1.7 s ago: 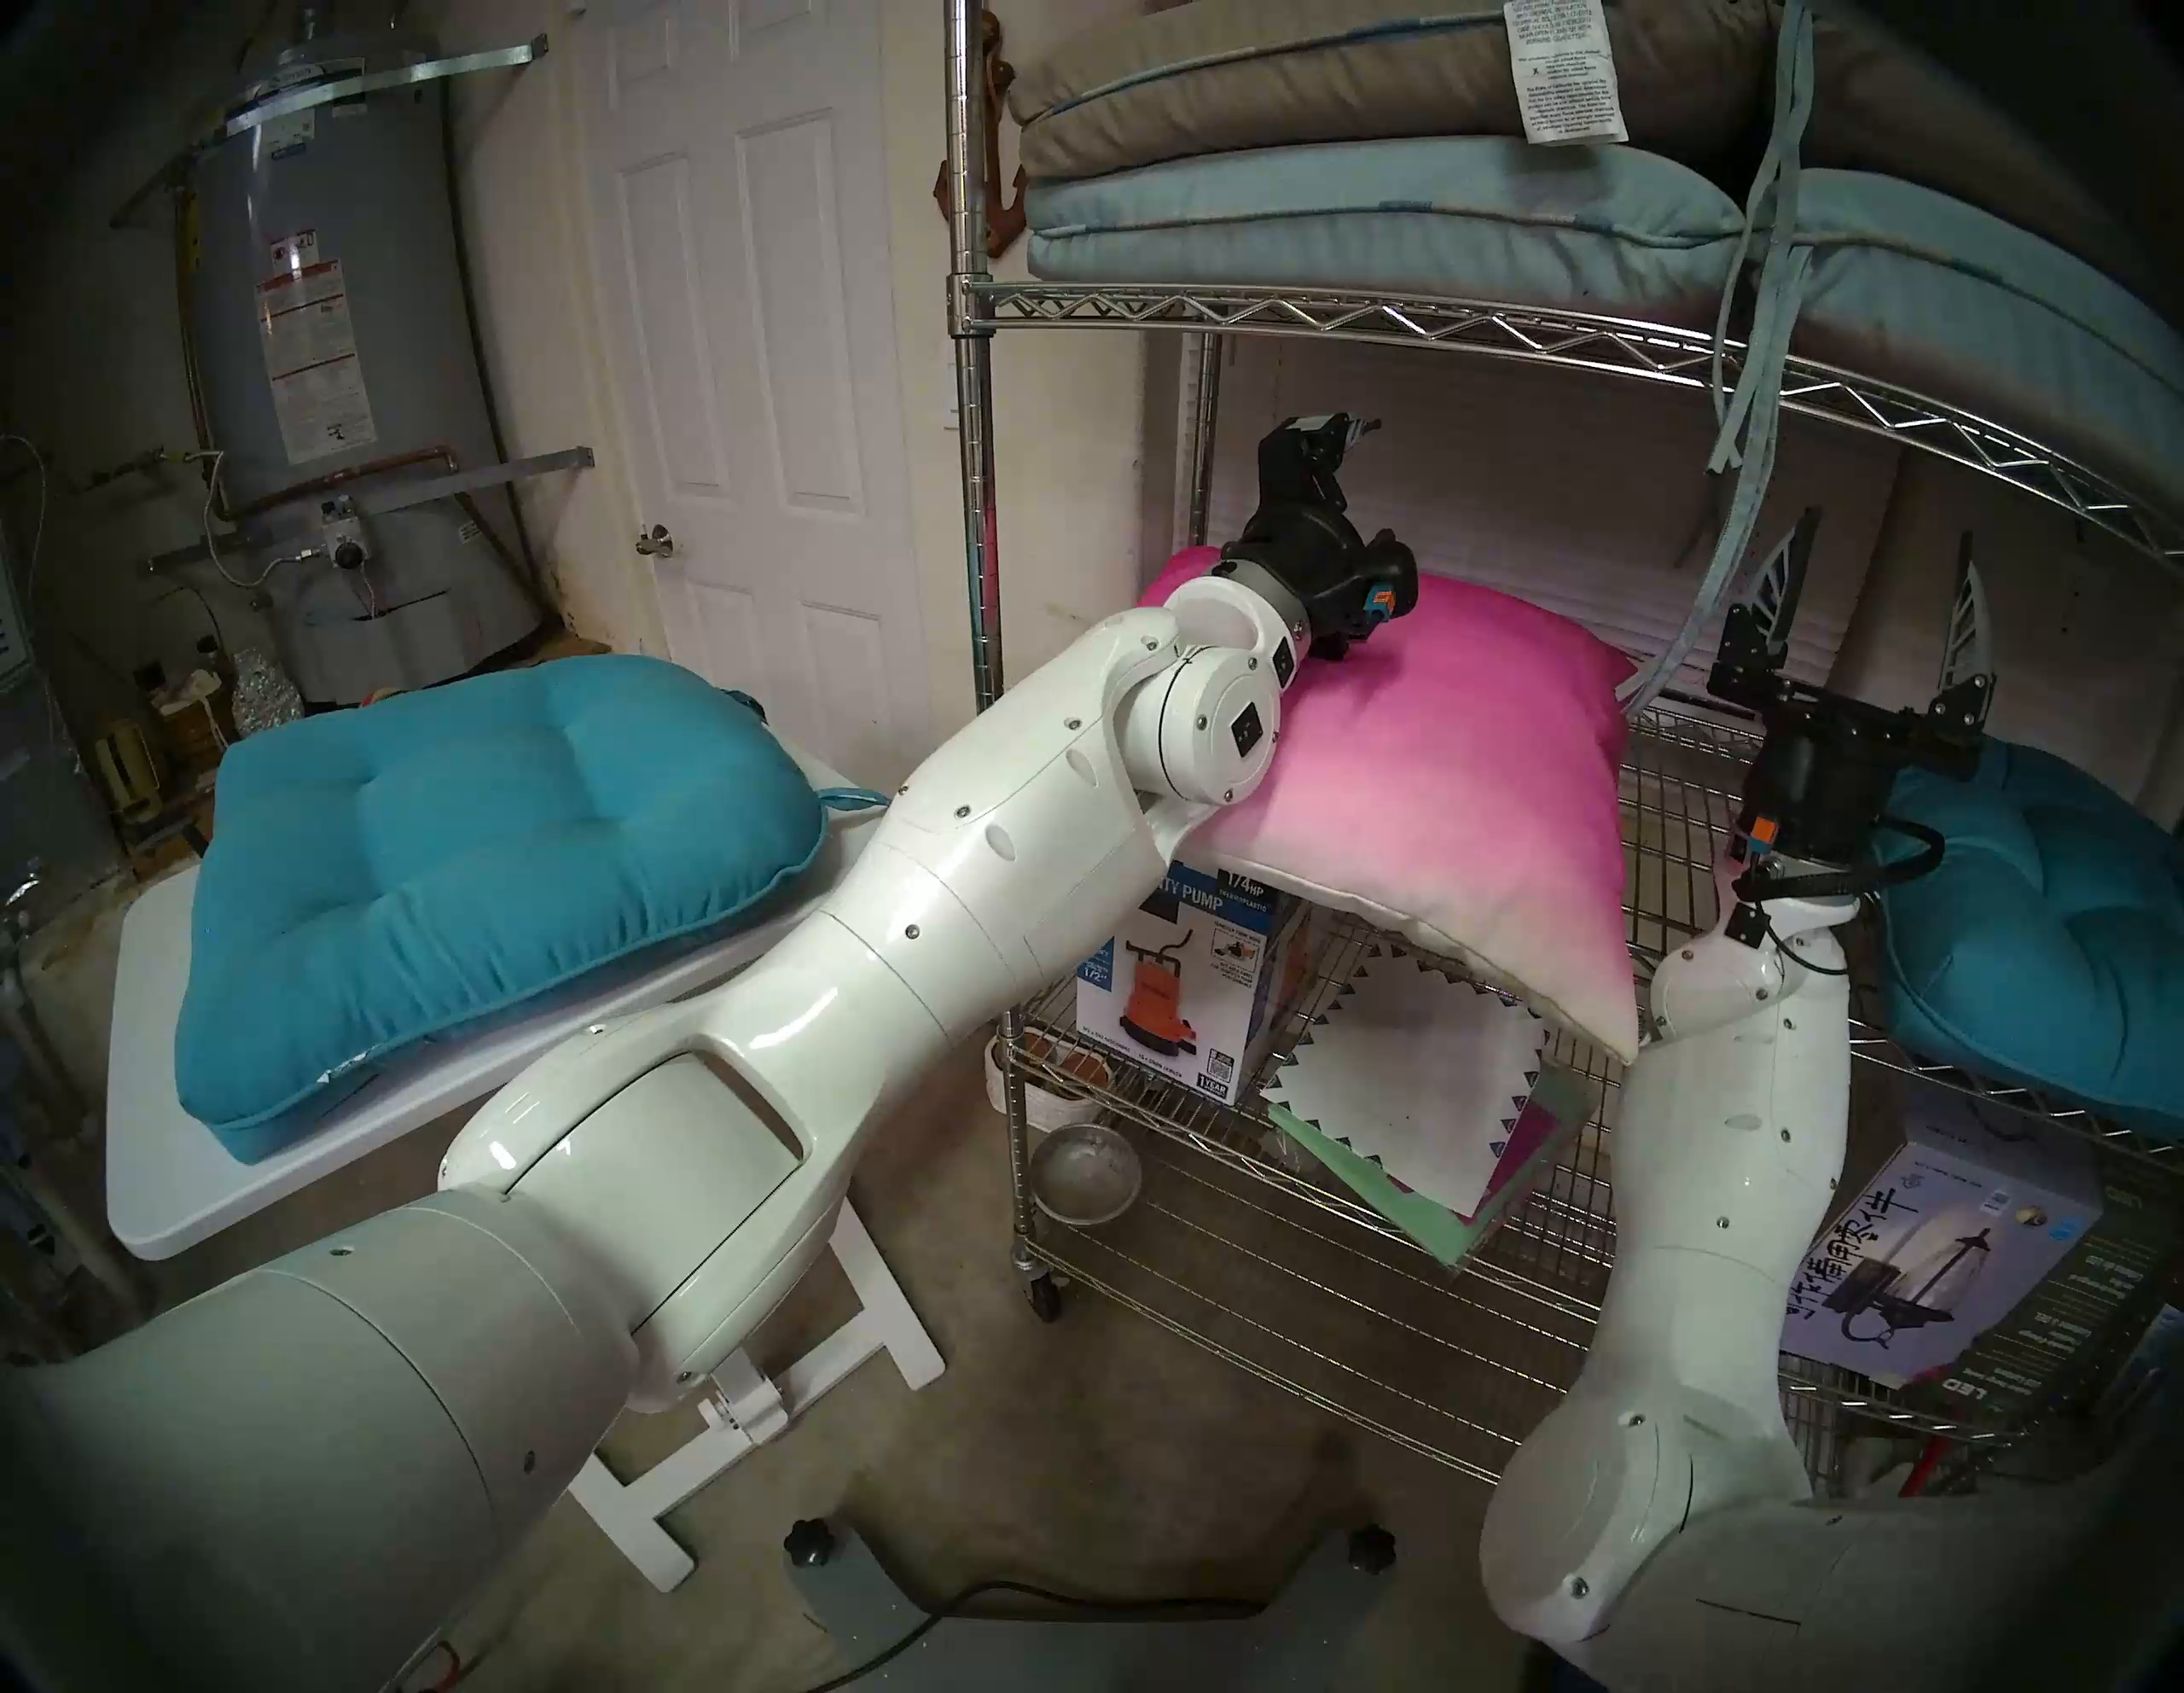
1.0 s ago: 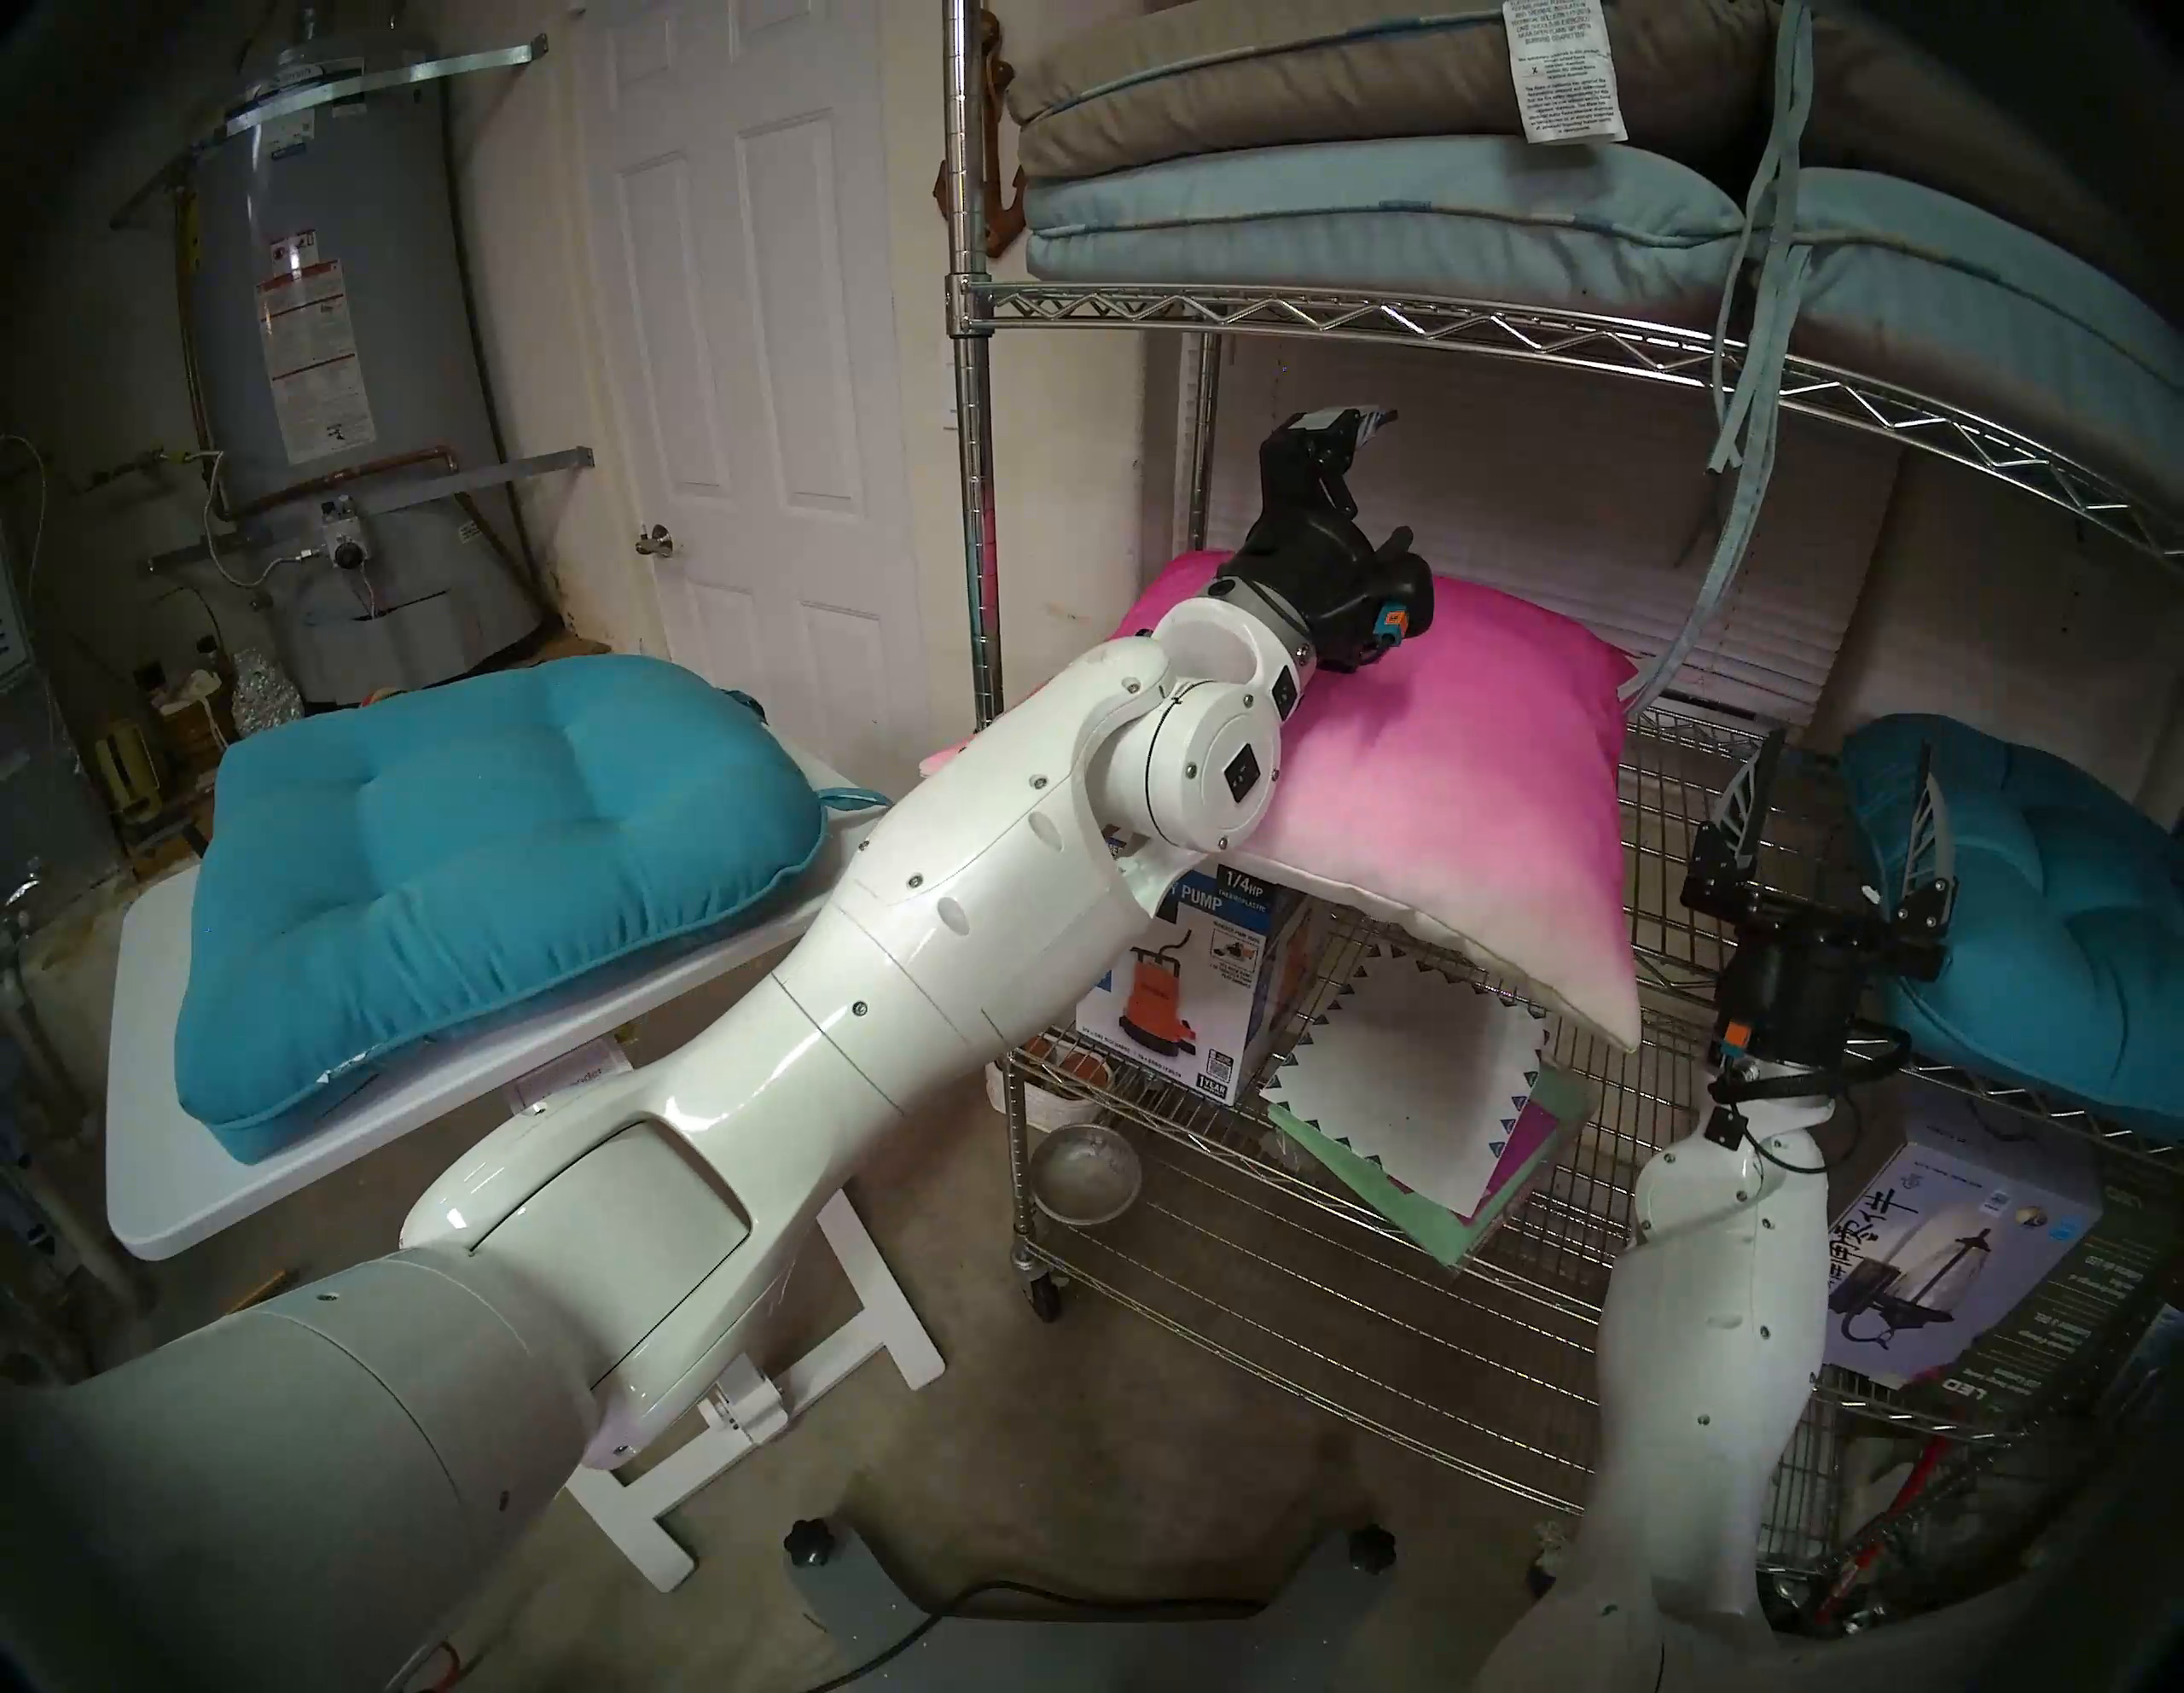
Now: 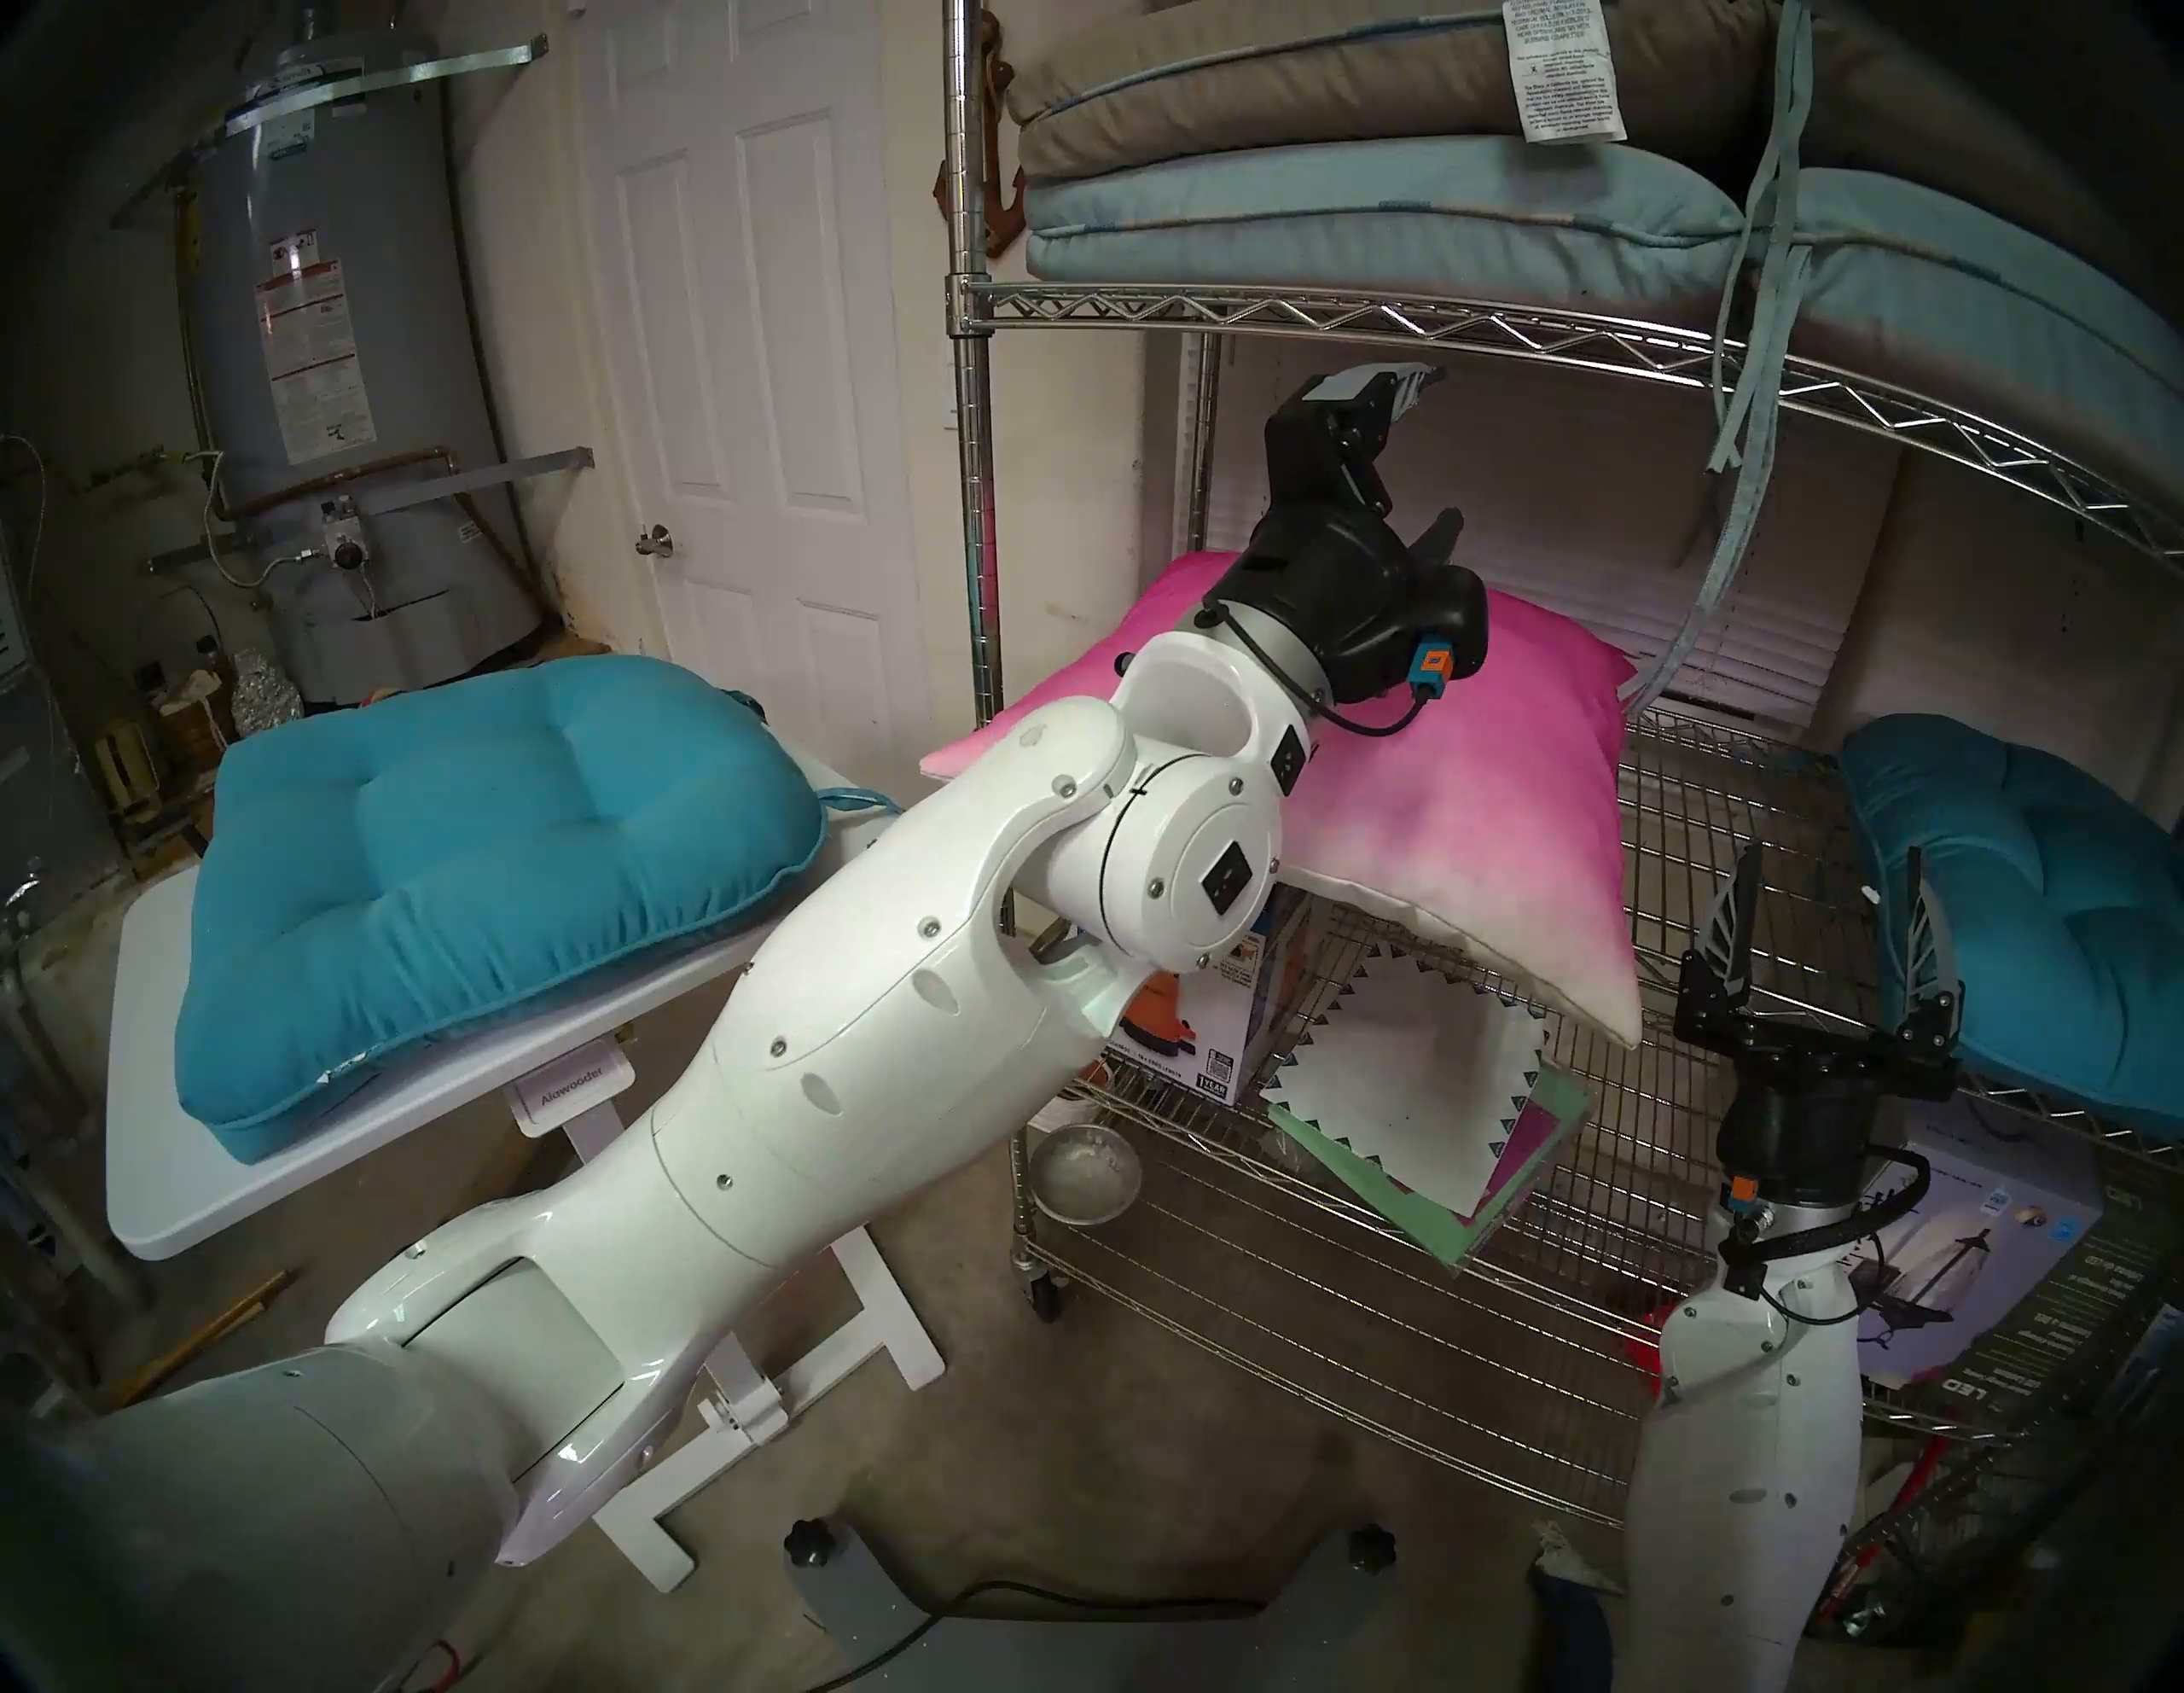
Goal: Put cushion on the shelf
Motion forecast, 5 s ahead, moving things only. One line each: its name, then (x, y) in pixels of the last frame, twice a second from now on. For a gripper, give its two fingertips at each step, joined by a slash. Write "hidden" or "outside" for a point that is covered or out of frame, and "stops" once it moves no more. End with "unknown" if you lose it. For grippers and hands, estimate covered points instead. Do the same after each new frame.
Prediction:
robot's left gripper: (1440, 364)/(1465, 506) (1382, 399)/(1410, 549) (1292, 456)/(1324, 611) (1199, 547)/(1234, 705) (1112, 663)/(1127, 805) (1116, 740)/(1113, 764) (1102, 729)/(1101, 734) (1112, 718)/(1111, 722) (1110, 717)/(1109, 721) (1121, 704)/(1120, 709) (1120, 692)/(1120, 696)
robot's right gripper: (1916, 865)/(1763, 849) (1919, 881)/(1755, 868) (1928, 899)/(1748, 891) (1946, 924)/(1752, 922) (1977, 935)/(1782, 946) (1974, 929)/(1781, 958) (1963, 924)/(1772, 967) (1946, 924)/(1753, 977) (1937, 923)/(1744, 979) (1882, 891)/(1684, 954) (1797, 870)/(1603, 942)

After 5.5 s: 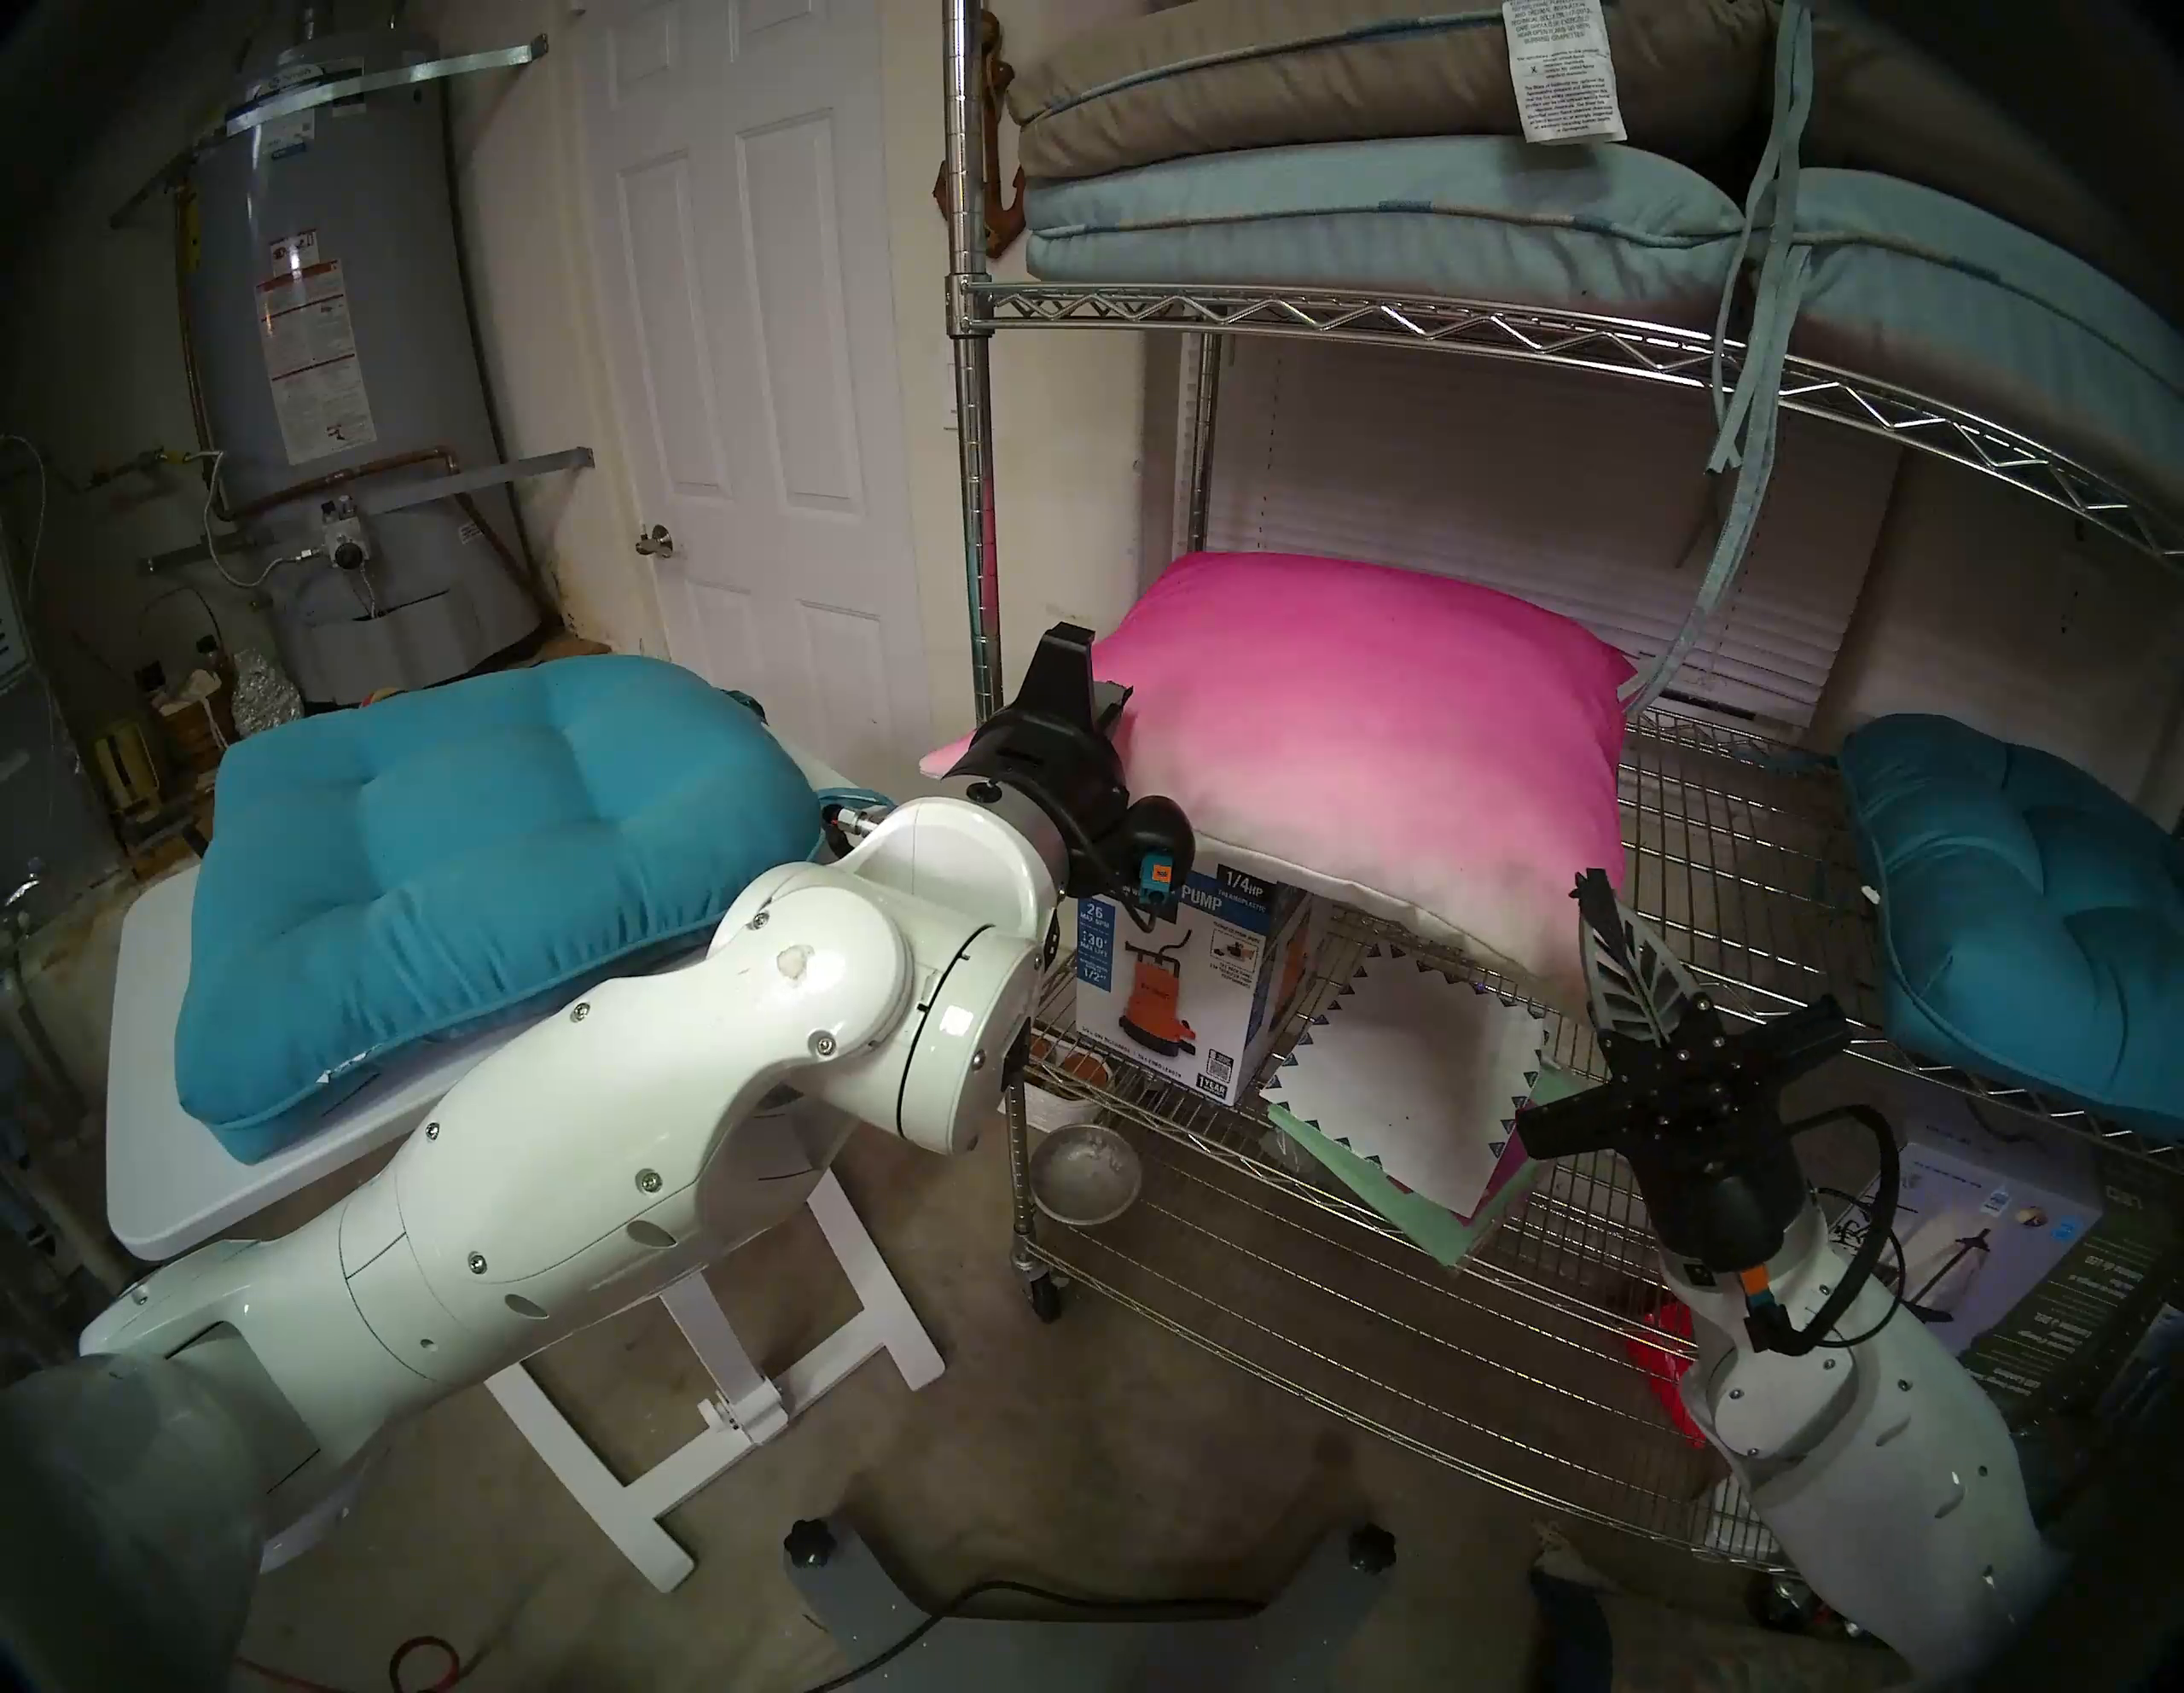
robot's left gripper: (1119, 687)/(1119, 691) (1112, 684)/(1111, 688) (1079, 683)/(1079, 687) (1060, 644)/(1059, 648) (1068, 631)/(1068, 635) (1112, 560)/(1111, 564) (1144, 603)/(1143, 608) (1115, 689)/(1114, 693) (1057, 723)/(1057, 727) stops
robot's right gripper: (1683, 851)/(1511, 923) (1542, 838)/(1537, 841) (1480, 804)/(1474, 807) (1474, 758)/(1469, 760) (1476, 759)/(1470, 761) (1474, 793)/(1469, 796) (1468, 809)/(1462, 811) (1501, 810)/(1495, 813) (1527, 813)/(1521, 816) stops

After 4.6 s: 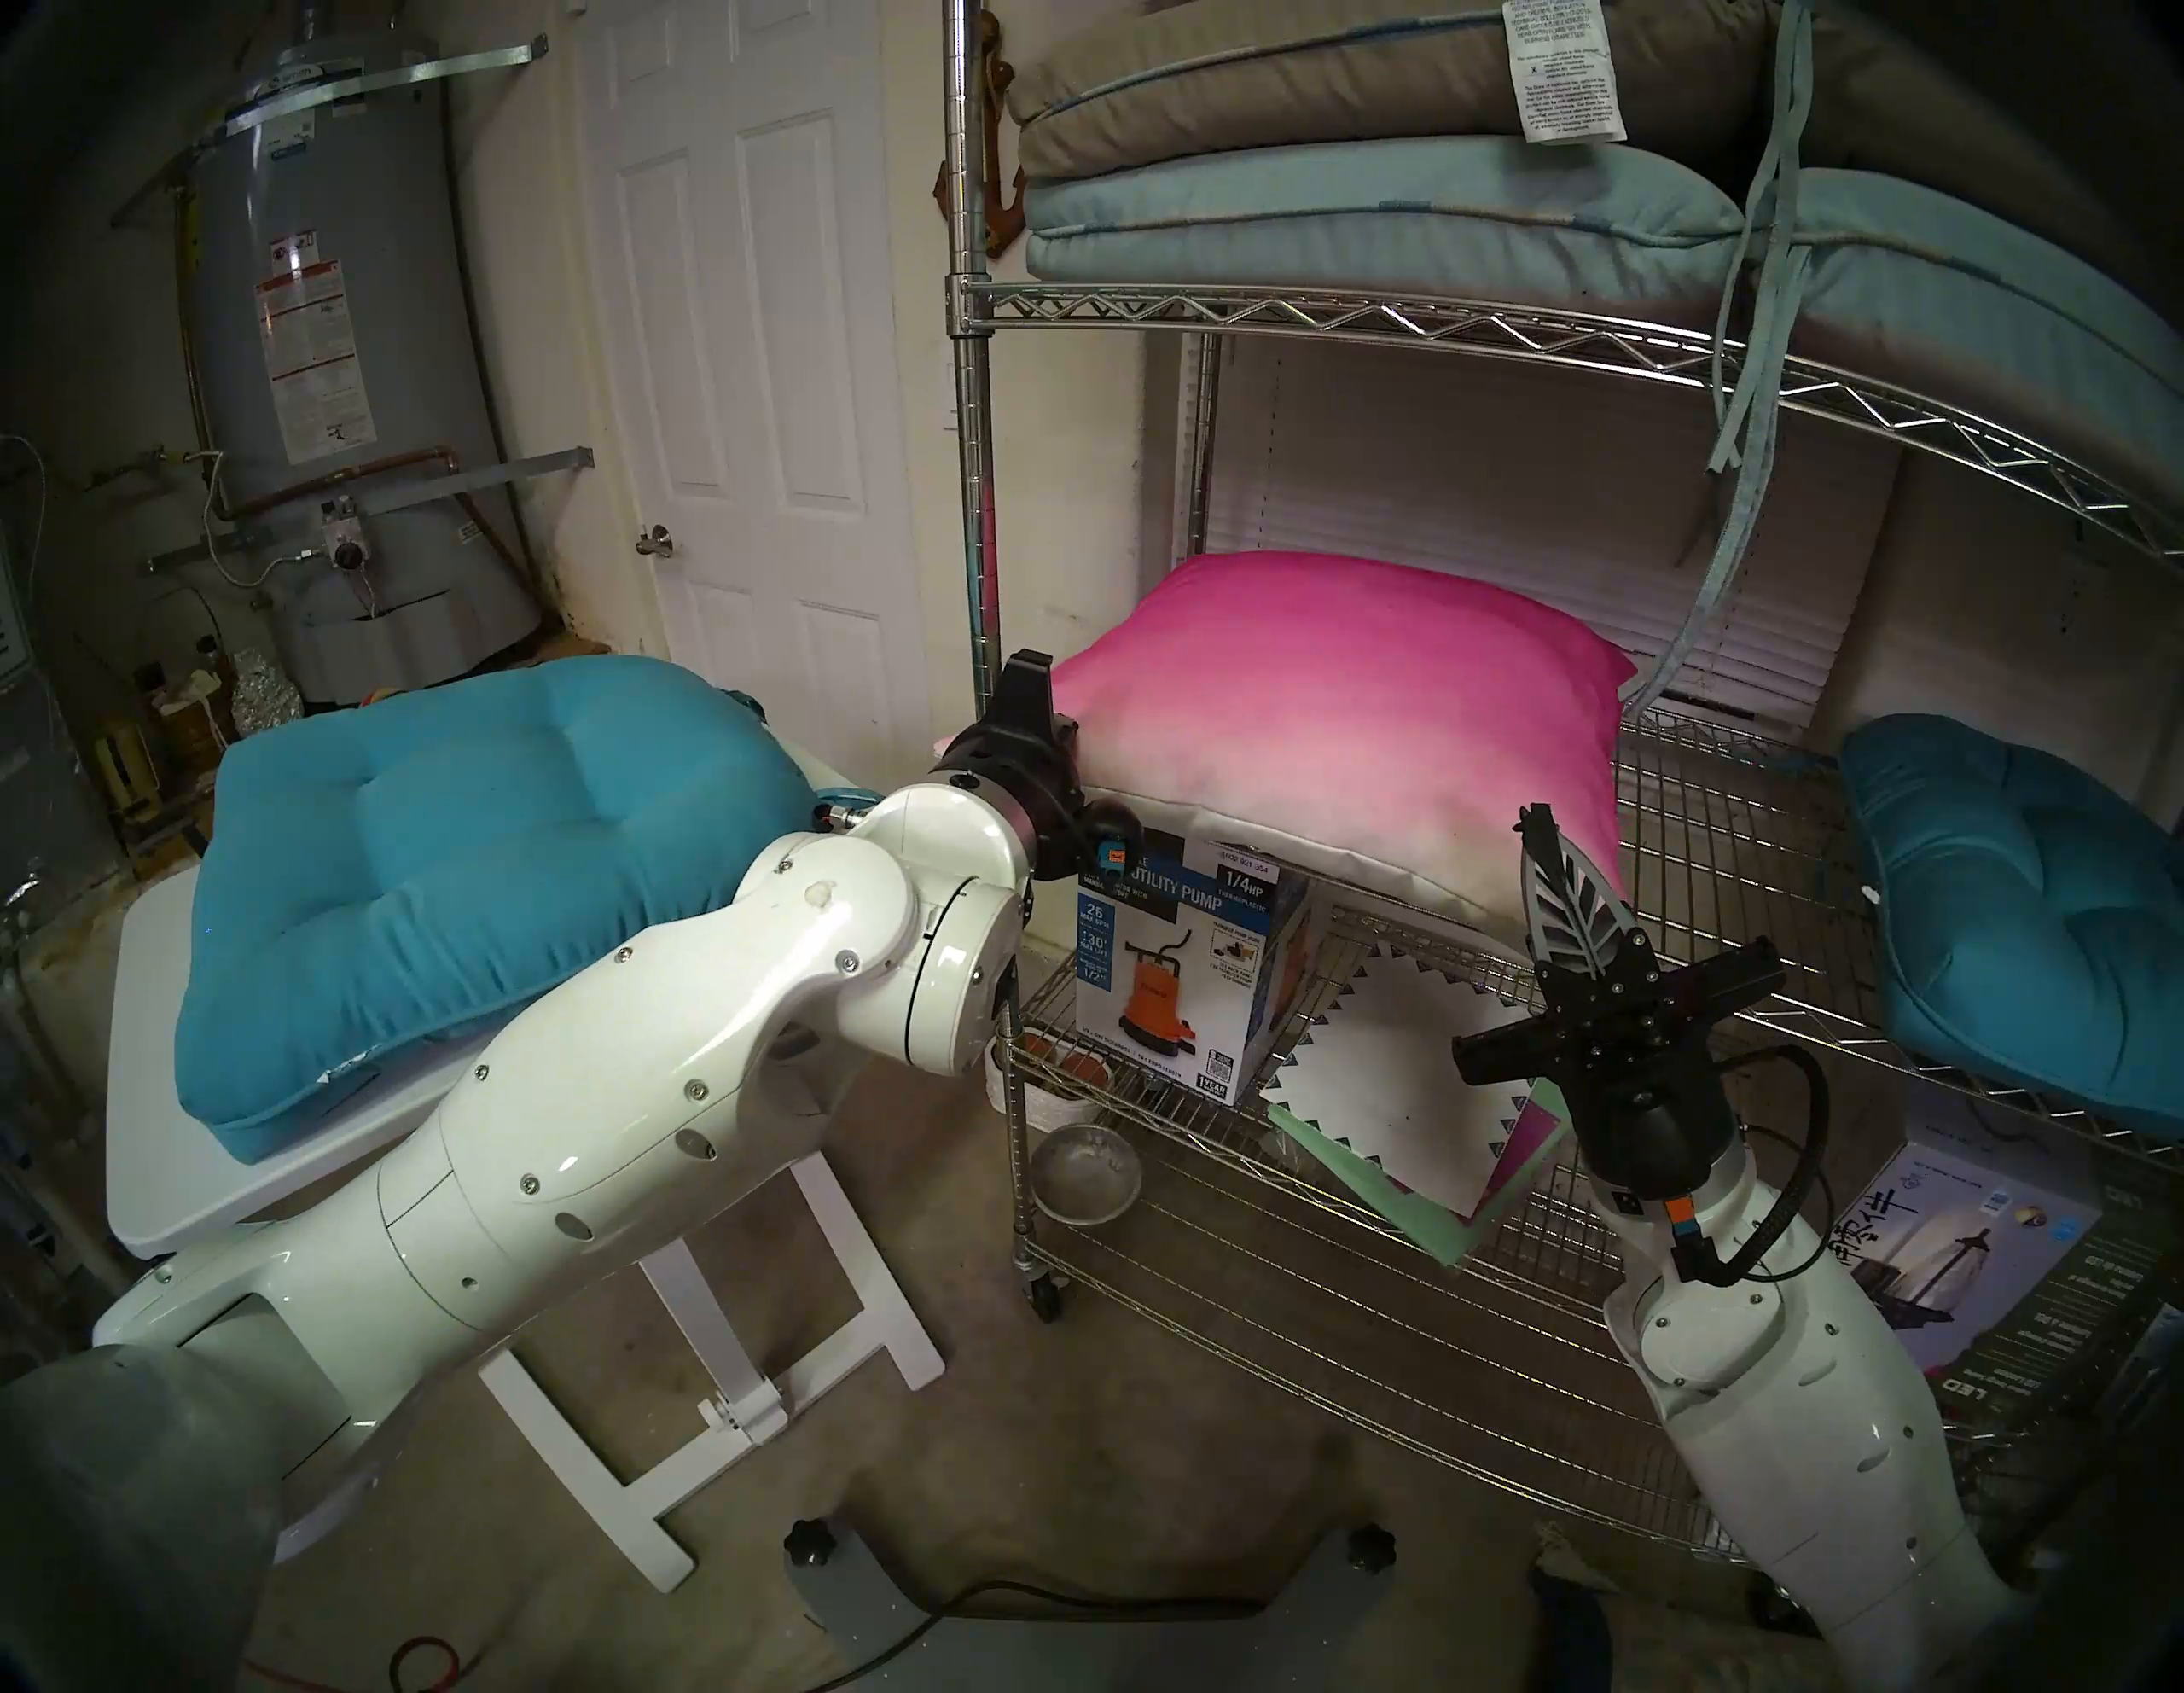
robot's left gripper: (1067, 719)/(1066, 723) (1063, 712)/(1063, 716) (1067, 713)/(1067, 716) (1075, 615)/(1069, 661) (1041, 500)/(1035, 603) (1018, 527)/(1012, 633) (1004, 528)/(998, 636) stops
robot's right gripper: (1540, 820)/(1533, 823) (1540, 814)/(1534, 817) (1523, 820)/(1517, 823) (1532, 818)/(1526, 820) (1484, 817)/(1295, 900) (1139, 880)/(1044, 937) (945, 853)/(941, 856) (1091, 778)/(1088, 780) (1092, 780)/(1088, 783) (1138, 760)/(1135, 763) (1212, 738)/(1209, 740)

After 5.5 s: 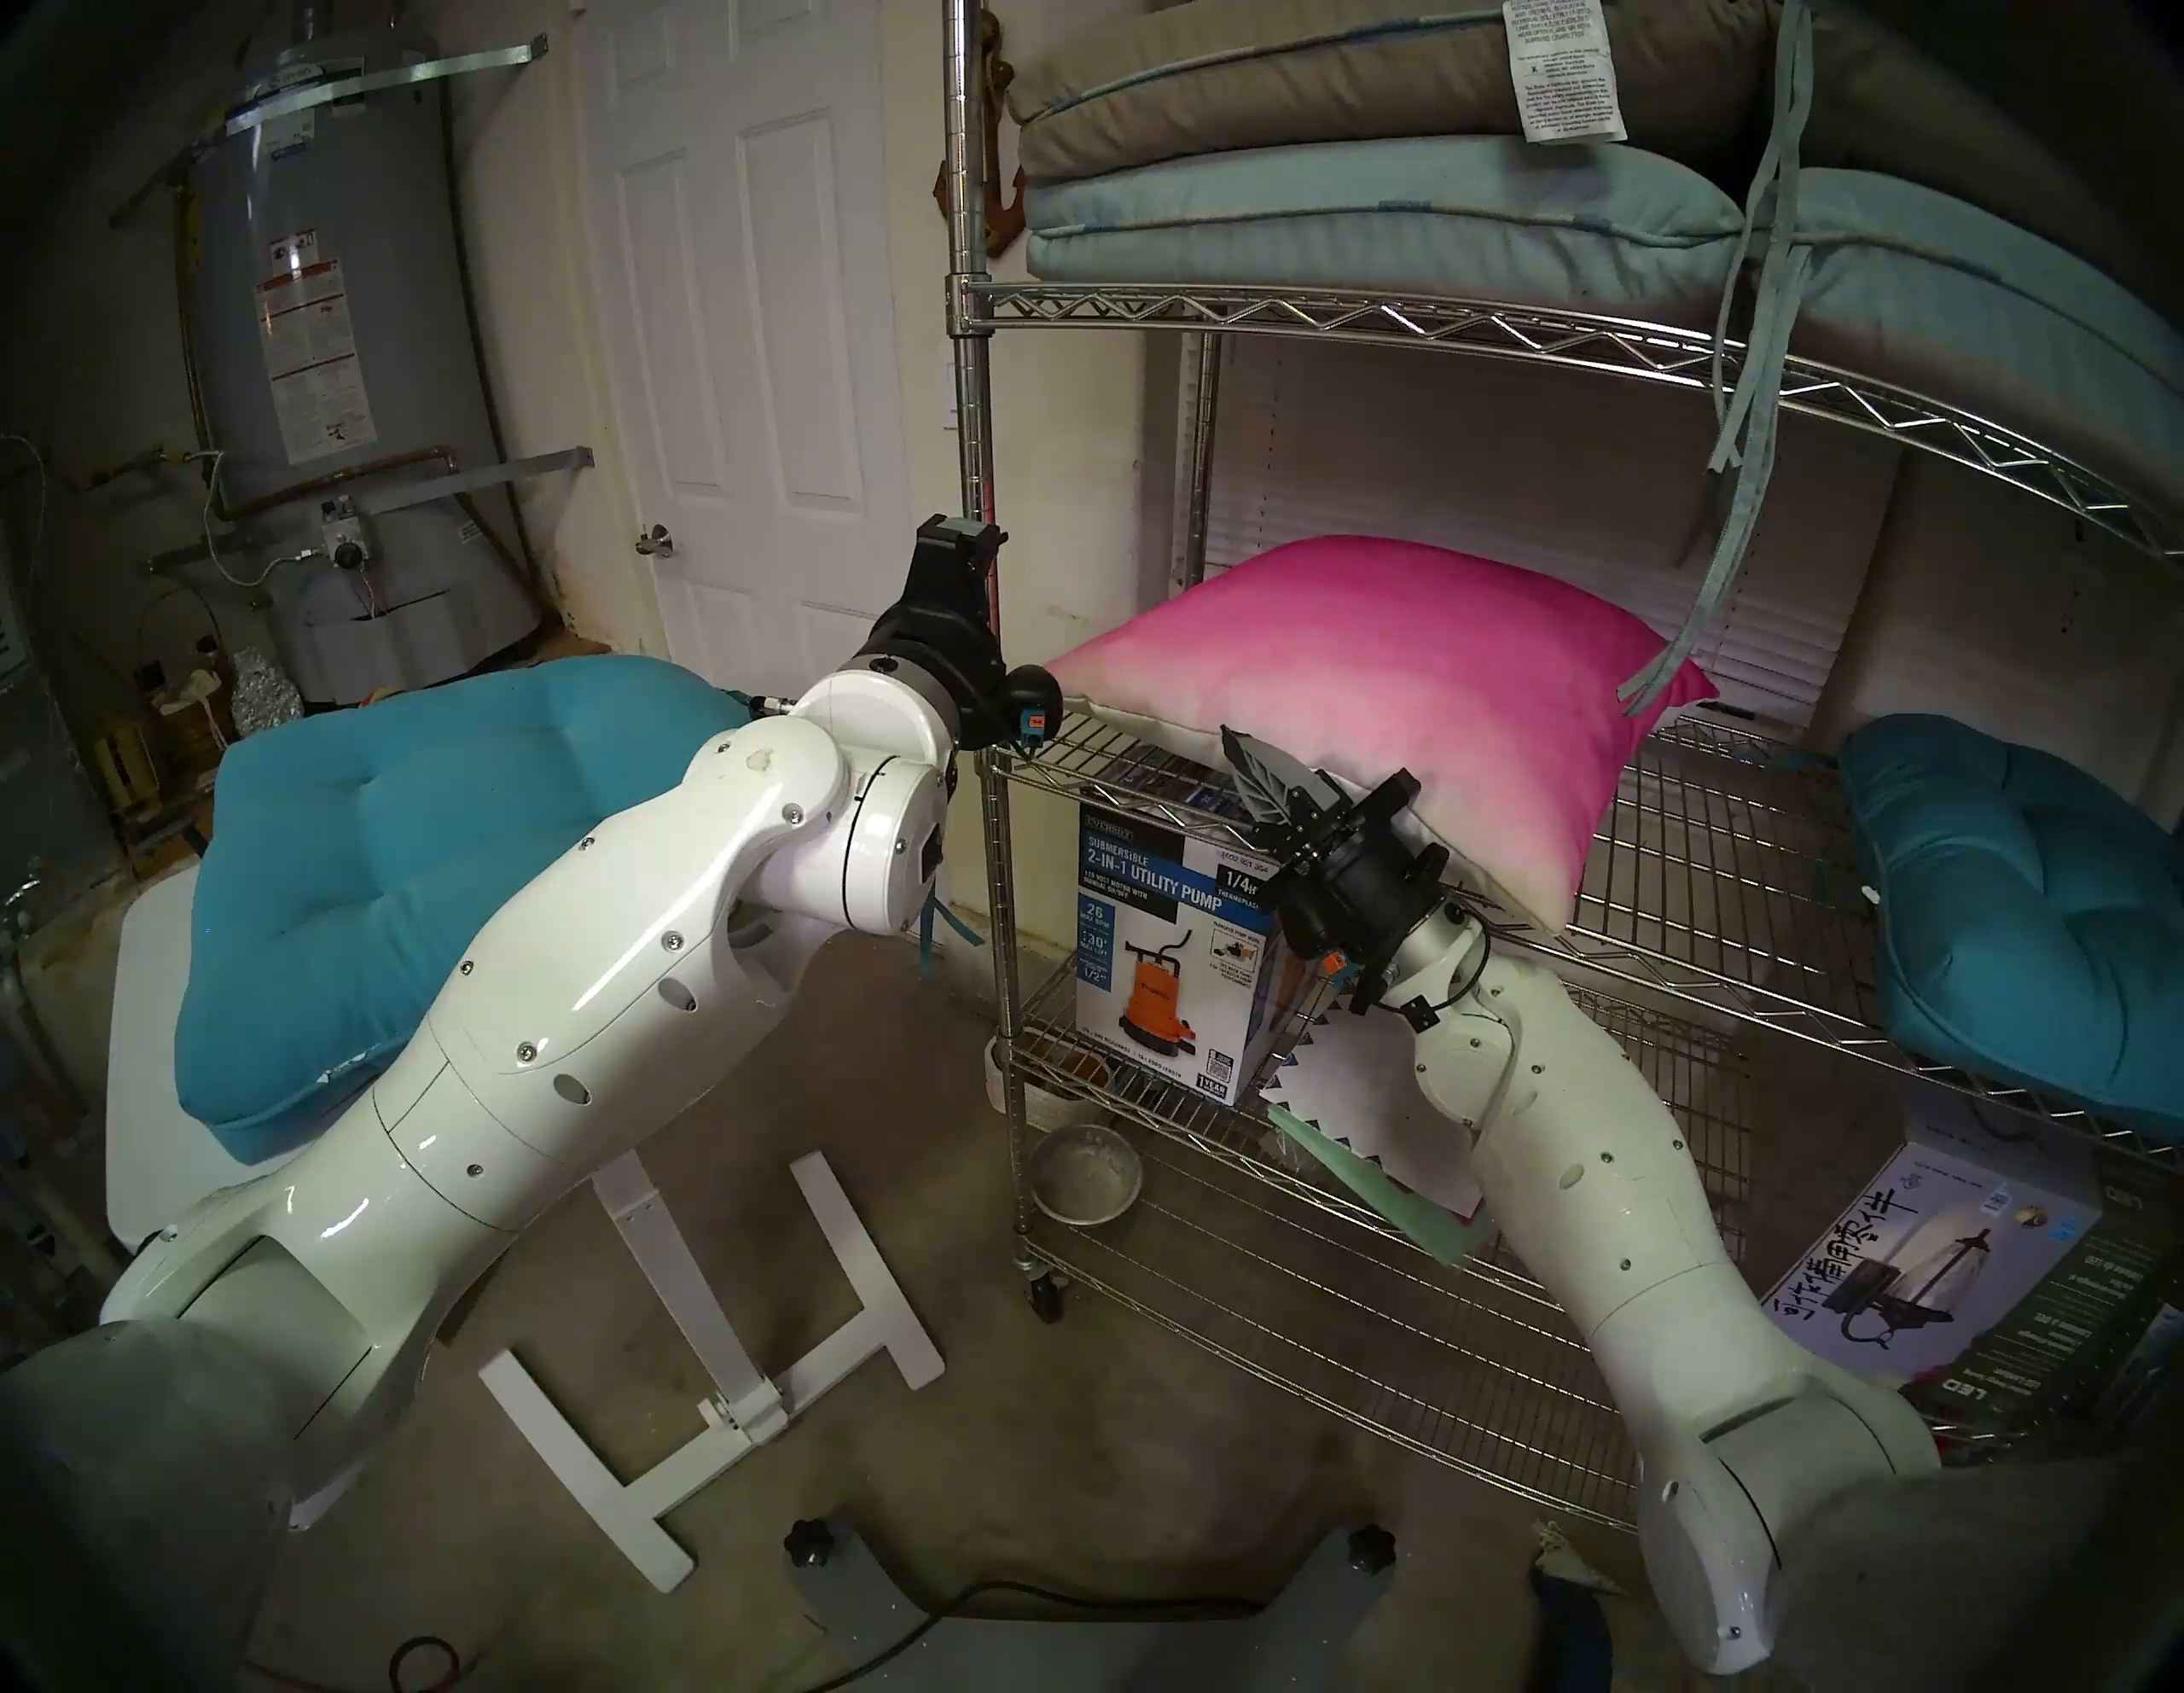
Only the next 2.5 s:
robot's right gripper: (1235, 730)/(1232, 733) (1217, 725)/(1215, 728) (1243, 676)/(1240, 678) (1292, 626)/(1170, 693) (1354, 656)/(1214, 721) (1489, 648)/(1307, 703)

